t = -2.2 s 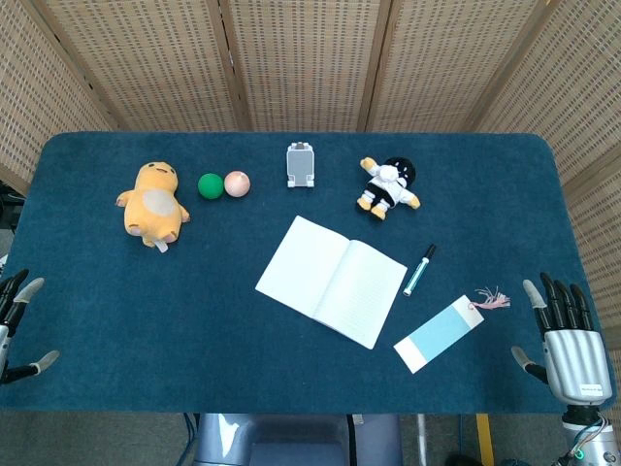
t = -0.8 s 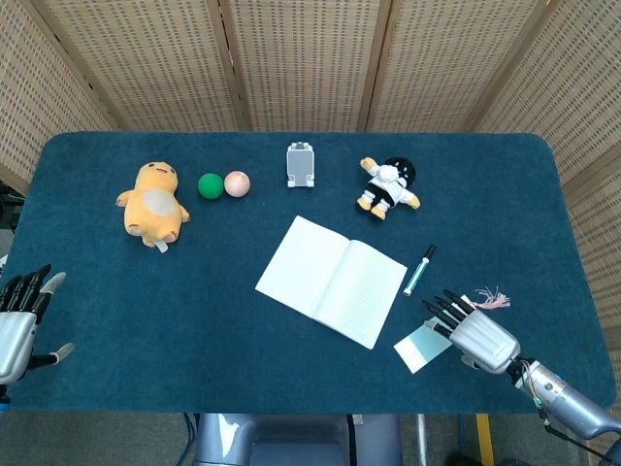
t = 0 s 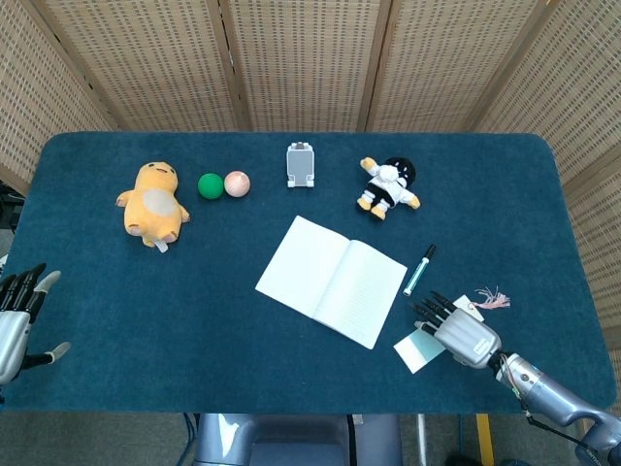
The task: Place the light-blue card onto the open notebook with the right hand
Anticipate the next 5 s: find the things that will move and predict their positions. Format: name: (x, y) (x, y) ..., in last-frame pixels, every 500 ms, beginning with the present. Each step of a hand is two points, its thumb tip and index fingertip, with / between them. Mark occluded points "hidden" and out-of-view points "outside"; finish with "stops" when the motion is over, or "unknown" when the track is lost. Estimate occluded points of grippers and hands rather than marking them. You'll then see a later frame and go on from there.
light-blue card with pink tassel: (439, 333) (439, 333) (439, 333) (442, 338) (441, 339) (439, 335) (430, 317) (408, 273) (355, 250) (326, 252) (321, 256)
left robot hand: (69, 344)/(59, 272) (69, 344)/(59, 273) (70, 345)/(60, 273) (70, 345)/(60, 273) (70, 345)/(60, 273) (69, 345)/(60, 273) (69, 345)/(60, 273) (68, 341)/(57, 269) (67, 336)/(56, 265) (66, 332)/(55, 261) (66, 329)/(54, 259)
right robot hand: (450, 352)/(415, 323) (444, 352)/(411, 325) (435, 350)/(407, 327) (426, 346)/(410, 333) (423, 344)/(410, 335) (422, 340)/(410, 330) (415, 322)/(402, 313) (392, 279)/(379, 269) (334, 260)/(320, 252) (303, 267)/(289, 261) (297, 272)/(283, 268)

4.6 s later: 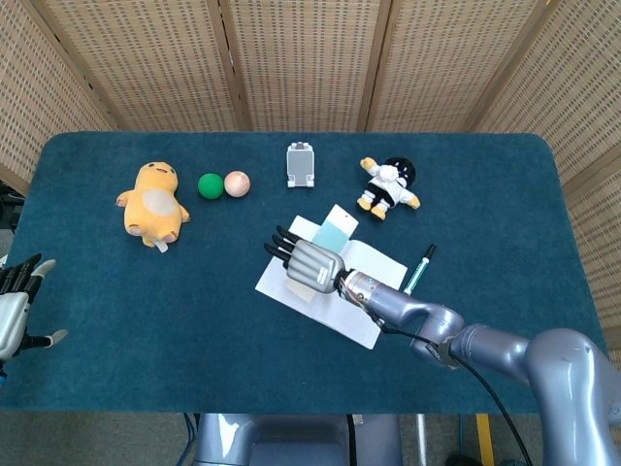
light-blue card with pink tassel: (322, 253) (321, 256) (314, 264) (309, 269) (309, 269) (309, 269) (309, 269) (310, 269) (316, 270) (320, 273) (320, 274)
right robot hand: (298, 269)/(284, 264) (297, 273)/(283, 269) (297, 279)/(275, 271) (308, 288)/(274, 270) (316, 293)/(282, 269) (314, 283)/(286, 261) (319, 288)/(293, 266) (324, 291)/(300, 269) (330, 294)/(306, 272) (334, 298)/(311, 276) (335, 299)/(311, 278)

